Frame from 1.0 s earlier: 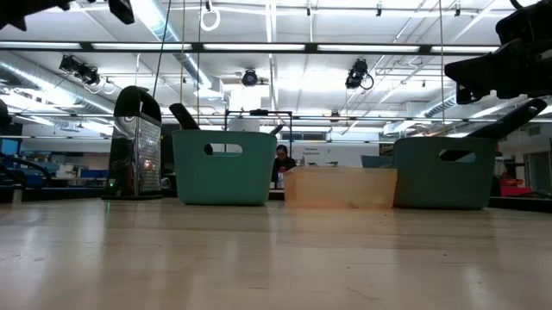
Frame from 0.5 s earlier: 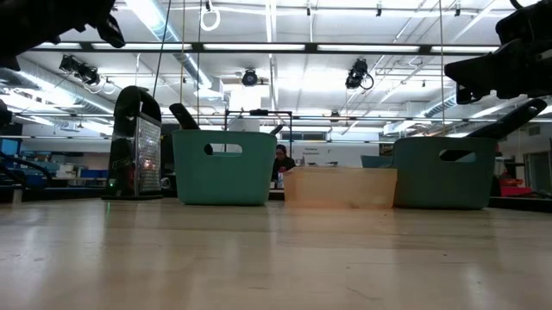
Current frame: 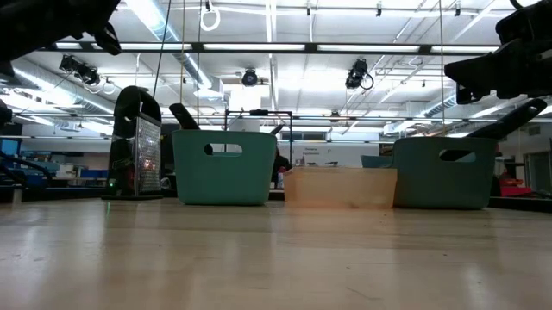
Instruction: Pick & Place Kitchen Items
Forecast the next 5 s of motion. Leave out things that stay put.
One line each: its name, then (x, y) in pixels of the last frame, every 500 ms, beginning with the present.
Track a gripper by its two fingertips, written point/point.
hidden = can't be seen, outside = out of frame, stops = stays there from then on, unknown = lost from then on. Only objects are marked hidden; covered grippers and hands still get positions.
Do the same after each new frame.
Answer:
robot's left gripper: outside outside outside outside (128, 1)/outside (132, 41)/(131, 40) (133, 64)/(132, 63) stops

